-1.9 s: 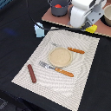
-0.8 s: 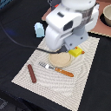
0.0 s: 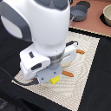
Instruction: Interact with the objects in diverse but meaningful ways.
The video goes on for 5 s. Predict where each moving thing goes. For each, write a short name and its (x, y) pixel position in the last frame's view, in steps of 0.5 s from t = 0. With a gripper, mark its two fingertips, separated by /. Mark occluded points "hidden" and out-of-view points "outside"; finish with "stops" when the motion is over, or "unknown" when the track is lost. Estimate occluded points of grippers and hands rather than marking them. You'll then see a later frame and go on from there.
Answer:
yellow butter box: (50, 75) (50, 79) (49, 81) stops
gripper: (47, 74)/(54, 70) (46, 79)/(53, 76) (43, 81)/(59, 74) (43, 77)/(62, 68) (36, 73)/(55, 65) (27, 73)/(46, 65) (20, 74)/(38, 68) (16, 75)/(34, 69) (19, 74)/(36, 68) (22, 74)/(38, 67) (25, 73)/(38, 68)

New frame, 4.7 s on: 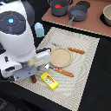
brown toy sausage: (32, 74) (33, 73) (29, 73) (19, 71) (9, 69) (8, 61) (12, 51) (21, 47) (25, 45) (30, 43) (28, 45)
gripper: (22, 74)/(38, 68) (27, 72)/(37, 68) (30, 71)/(33, 70) (18, 72)/(22, 71) (7, 66)/(11, 66) (4, 56)/(8, 56) (10, 49)/(14, 48) (26, 42)/(28, 41) (32, 39)/(35, 38) (28, 41)/(31, 39) (25, 42)/(27, 41)

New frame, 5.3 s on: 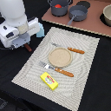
gripper: (24, 44)/(26, 42) (22, 44)/(32, 38) (26, 31)/(38, 25) (34, 19)/(43, 12) (41, 16)/(43, 9) (43, 14)/(43, 7) (42, 18)/(41, 10) (42, 22)/(41, 14) (41, 25)/(40, 16) (40, 27)/(39, 18) (39, 31)/(38, 22)

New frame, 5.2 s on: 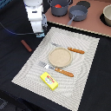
light blue milk carton: (39, 30) (40, 30) (42, 29) (50, 27) (57, 29) (63, 33) (67, 36) (67, 36) (67, 36) stops
gripper: (39, 33)/(38, 24) (40, 33)/(40, 25) (42, 31)/(42, 26) (49, 28)/(49, 23) (56, 31)/(56, 25) (63, 37)/(63, 30) (66, 39)/(66, 33) (66, 38)/(67, 31) (66, 38)/(67, 31) (67, 41)/(68, 30) (66, 38)/(67, 27)

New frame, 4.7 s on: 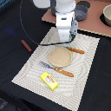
gripper: (67, 39)/(69, 29) (64, 38)/(66, 27) (61, 36)/(63, 26) (56, 34)/(58, 24) (45, 35)/(50, 26) (34, 36)/(42, 27) (24, 39)/(37, 32) (20, 46)/(33, 40) (19, 49)/(32, 44) (20, 49)/(30, 45) (23, 48)/(26, 47)

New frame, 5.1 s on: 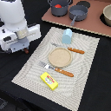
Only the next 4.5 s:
brown toy sausage: (24, 47) (25, 46) (29, 45) (33, 46) (38, 47) (42, 48) (43, 49) (43, 50) stops
gripper: (23, 48)/(26, 47) (24, 47)/(27, 46) (28, 47)/(31, 45) (32, 47)/(35, 46) (37, 49)/(40, 48) (41, 49)/(44, 48) (42, 50)/(45, 49) (37, 51)/(48, 49) (35, 43)/(50, 40) (36, 35)/(52, 32)

